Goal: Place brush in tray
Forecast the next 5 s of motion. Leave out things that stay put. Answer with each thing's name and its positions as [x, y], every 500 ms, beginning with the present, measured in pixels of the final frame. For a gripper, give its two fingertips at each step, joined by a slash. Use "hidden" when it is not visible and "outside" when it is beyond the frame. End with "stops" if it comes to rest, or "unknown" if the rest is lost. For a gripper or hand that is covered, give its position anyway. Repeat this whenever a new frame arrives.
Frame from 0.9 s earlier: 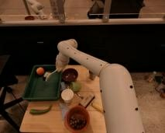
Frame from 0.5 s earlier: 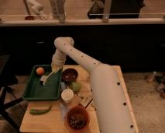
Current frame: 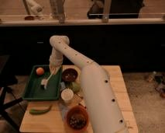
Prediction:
white dish brush: [47, 80] [48, 83] [49, 84] [50, 85] [51, 85] [52, 85] [53, 85] [53, 86] [53, 86] [55, 86] [55, 86]
robot's right gripper: [53, 75]/[52, 74] [53, 78]/[52, 77] [54, 78]/[53, 78] [54, 79]/[53, 79] [55, 79]/[54, 79] [56, 80]/[55, 80] [57, 80]/[55, 80] [59, 81]/[54, 80] [60, 81]/[54, 80] [61, 82]/[54, 80] [62, 82]/[54, 80]

